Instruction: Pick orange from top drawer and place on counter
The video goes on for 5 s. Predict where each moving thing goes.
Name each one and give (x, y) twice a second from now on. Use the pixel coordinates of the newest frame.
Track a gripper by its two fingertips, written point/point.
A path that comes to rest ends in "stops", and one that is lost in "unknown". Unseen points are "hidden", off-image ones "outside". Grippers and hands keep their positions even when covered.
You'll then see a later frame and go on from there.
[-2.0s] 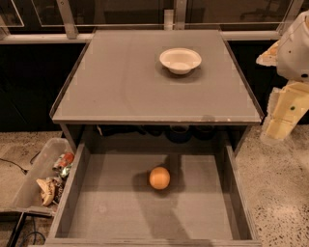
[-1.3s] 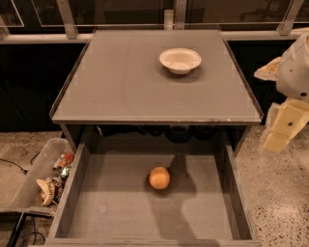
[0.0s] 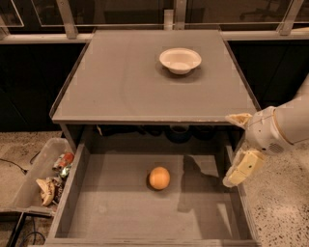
robot gripper: (226, 183)/(226, 117) (220, 188)/(220, 122) (204, 202)/(203, 138) (187, 210)/(195, 148) (174, 210)/(193, 155) (163, 206)/(186, 157) (148, 202)/(172, 156) (148, 199)/(170, 158) (149, 192)/(164, 164) (151, 186)/(161, 166) (154, 183)/(164, 160)

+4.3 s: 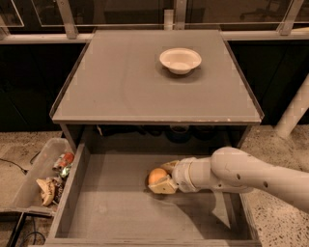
orange: (158, 179) (161, 174) (165, 170) (167, 158) (170, 132) (181, 104) (186, 96) (187, 98) (187, 92) (186, 83) (191, 76)
robot gripper: (150, 188)/(160, 167) (153, 184)/(163, 162) (157, 180)/(165, 157) (159, 169)/(168, 144) (161, 144)/(170, 117) (170, 114)/(183, 89) (173, 105)/(190, 83) (174, 105)/(193, 86) (174, 99)/(192, 80) (175, 90)/(191, 71) (180, 84)/(195, 64)

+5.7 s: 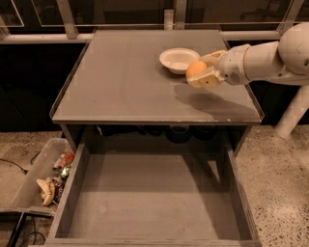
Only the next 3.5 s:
orange: (197, 72) (195, 77) (190, 84) (185, 89) (180, 94) stops
robot gripper: (188, 81)/(200, 59) (188, 87)/(196, 65) (184, 94)/(190, 72) (178, 100)/(186, 77) (172, 105)/(182, 83) (172, 107)/(183, 83) (173, 108)/(184, 83) (174, 121)/(193, 73)

